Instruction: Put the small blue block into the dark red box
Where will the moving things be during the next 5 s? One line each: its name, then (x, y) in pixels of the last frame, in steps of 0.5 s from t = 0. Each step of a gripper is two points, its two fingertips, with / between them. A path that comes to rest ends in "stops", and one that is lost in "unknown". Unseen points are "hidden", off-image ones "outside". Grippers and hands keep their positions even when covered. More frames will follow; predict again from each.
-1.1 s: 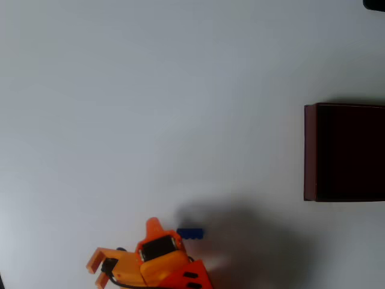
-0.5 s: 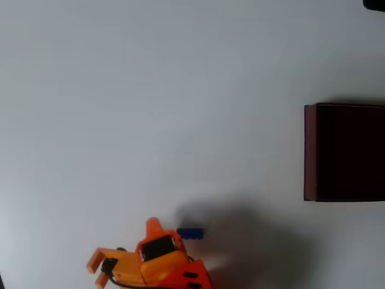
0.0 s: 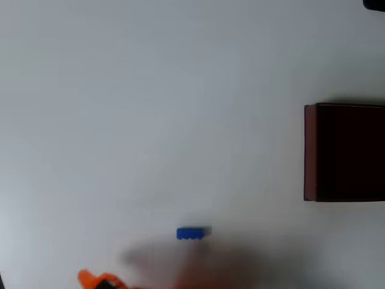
orange robot gripper: (81, 272)/(85, 277) outside outside (83, 235)/(100, 267) (107, 214)/(122, 250) (131, 208)/(140, 242) (143, 218)/(147, 246) (153, 211)/(154, 243) (163, 204)/(160, 239) (180, 215)/(169, 245) (180, 229)/(172, 239)

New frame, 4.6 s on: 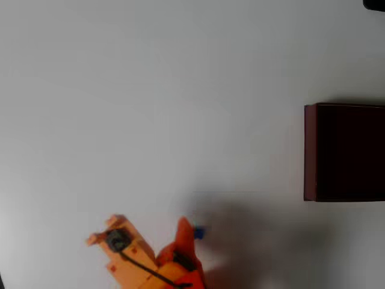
small blue block: (190, 234) hidden hidden hidden hidden hidden hidden hidden hidden (369, 167) (369, 167)
orange robot gripper: (183, 218)/(171, 247) (180, 232)/(172, 237) (176, 246)/(172, 227) (181, 251)/(178, 223) (190, 248)/(186, 224) (195, 242)/(192, 224) (201, 236)/(197, 224) (279, 207)/(270, 199) (363, 173)/(348, 169) (331, 150)/(318, 158) (169, 187)/(171, 192)

